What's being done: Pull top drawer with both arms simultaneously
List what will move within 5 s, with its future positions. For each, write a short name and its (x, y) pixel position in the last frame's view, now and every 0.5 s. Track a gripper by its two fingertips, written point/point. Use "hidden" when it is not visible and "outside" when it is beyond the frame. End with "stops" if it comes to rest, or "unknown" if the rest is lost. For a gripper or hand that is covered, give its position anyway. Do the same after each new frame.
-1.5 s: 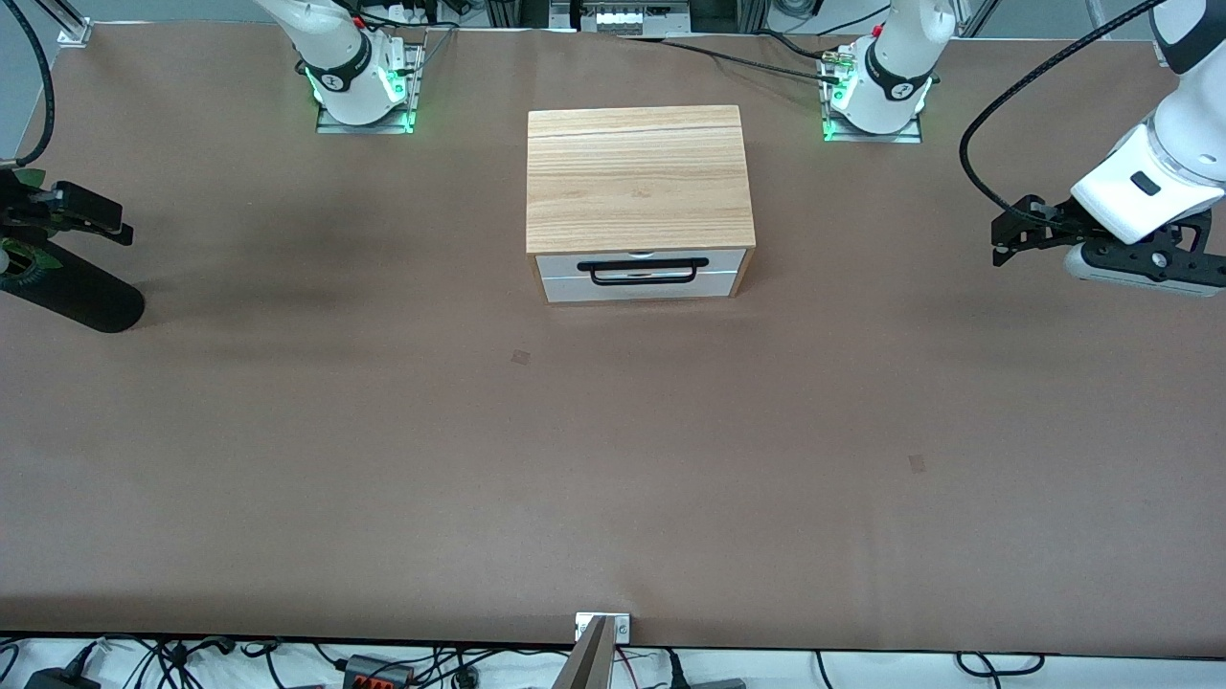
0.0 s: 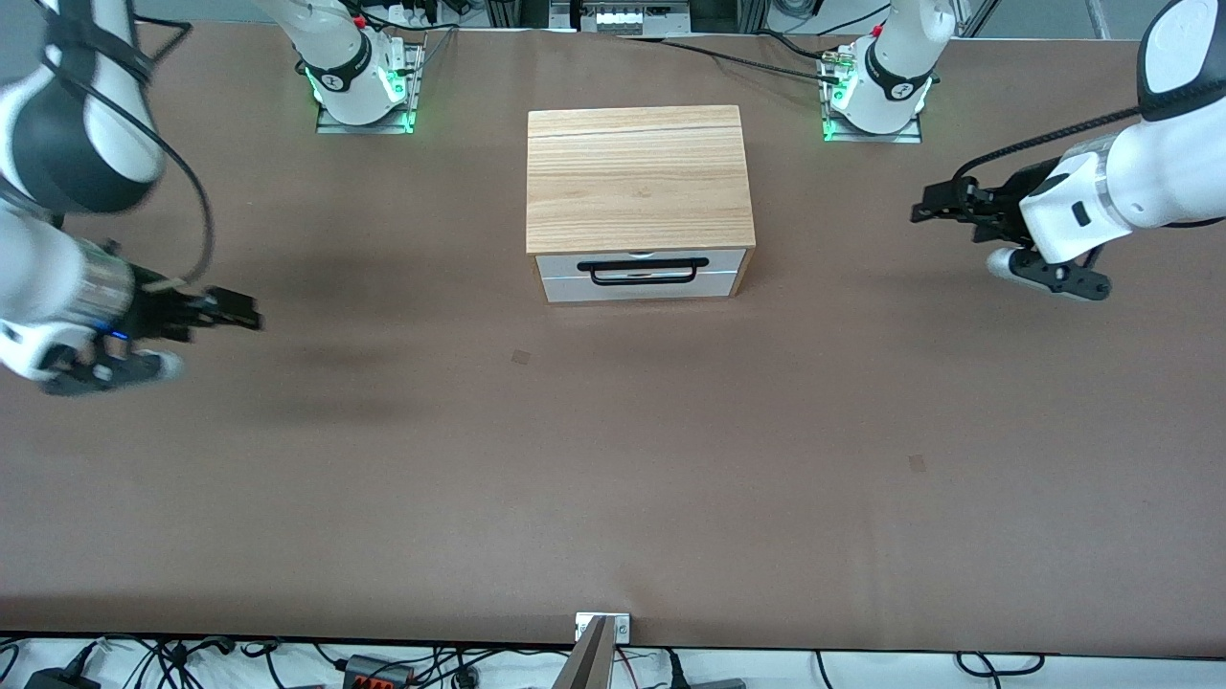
robot's left gripper: (913, 214)/(969, 234) (852, 222)/(881, 250) (797, 264)/(800, 287) (713, 287)/(710, 305) (689, 289)/(686, 302) (677, 276)/(675, 286) (678, 272)/(676, 279) (676, 271)/(675, 274) (676, 271)/(675, 274) (676, 272)/(675, 275) (677, 296)/(676, 299)
robot's right gripper: (191, 334)/(255, 323) (381, 374)/(409, 364) (486, 369)/(492, 349) (549, 340)/(542, 315) (596, 315)/(595, 291) (601, 302)/(601, 285) (604, 295)/(604, 280) (609, 281)/(609, 273) (608, 277)/(609, 273) (608, 279)/(609, 274) (609, 303)/(609, 299)

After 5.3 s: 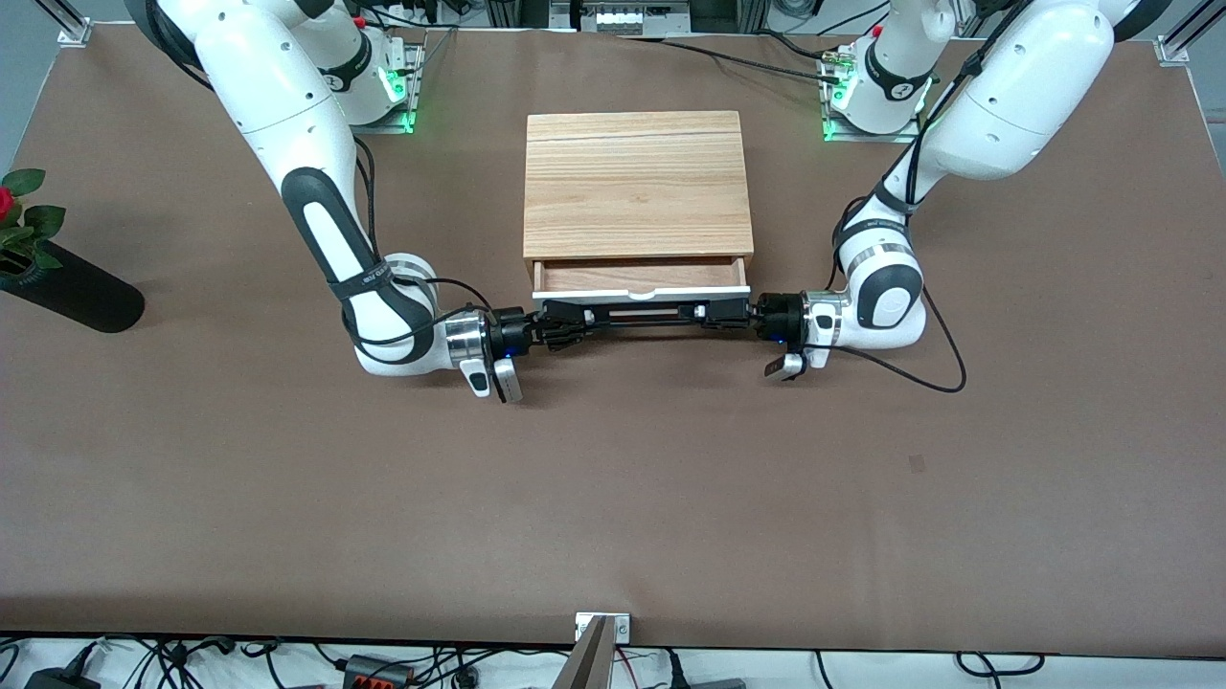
white-fronted drawer with black handle: (640, 287) (642, 304) (642, 313) (640, 318) stops
small wooden cabinet: (638, 209) (638, 220) (638, 229) stops
robot's left gripper: (677, 313)/(676, 316) (679, 335)/(678, 337) (680, 346)/(679, 348) (703, 354)/(697, 360) (709, 348)/(702, 357) (758, 372)/(770, 384) (807, 360)/(850, 371) (888, 328)/(957, 337) (975, 268)/(1056, 270) (999, 275)/(1075, 282) (1002, 246)/(1080, 254)
robot's right gripper: (609, 321)/(609, 316) (610, 344)/(610, 340) (610, 358)/(611, 353) (593, 382)/(595, 372) (565, 405)/(570, 379) (502, 427)/(513, 418) (376, 443)/(408, 449) (239, 402)/(292, 416) (157, 359)/(216, 375) (125, 336)/(191, 351) (117, 331)/(181, 347)

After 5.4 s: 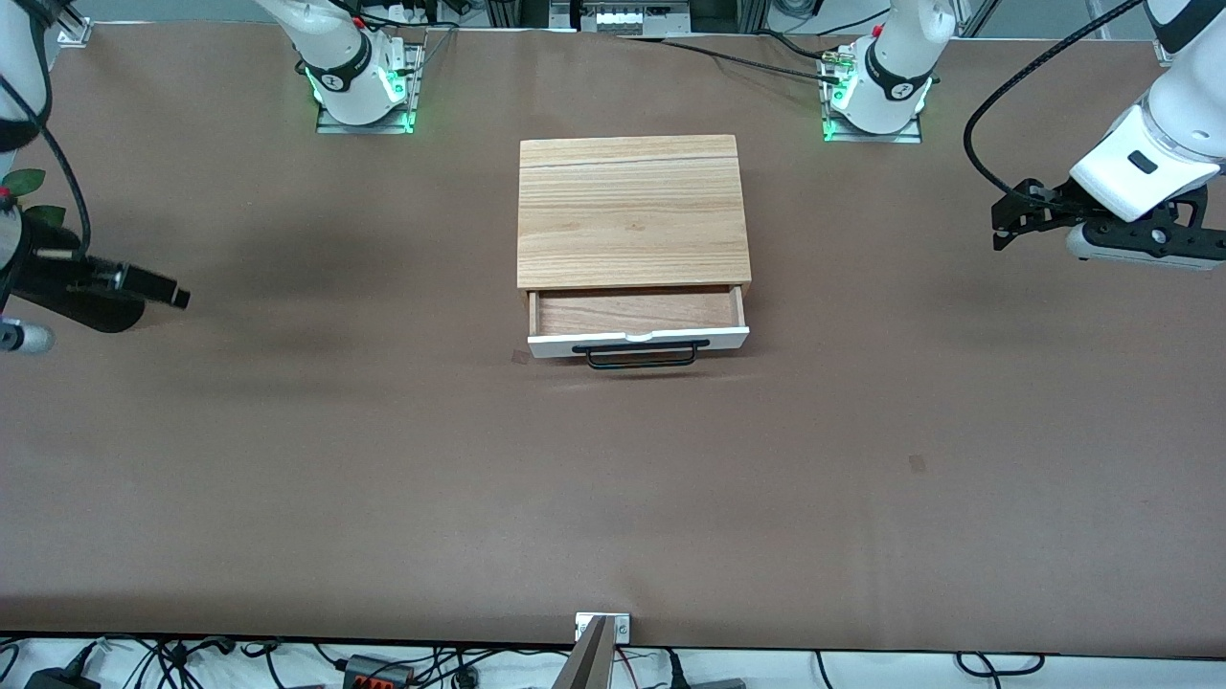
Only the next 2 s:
robot's right gripper: (121, 290)/(183, 301) (87, 272)/(158, 284) (58, 272)/(136, 283) (47, 243)/(124, 255) (63, 254)/(138, 265)

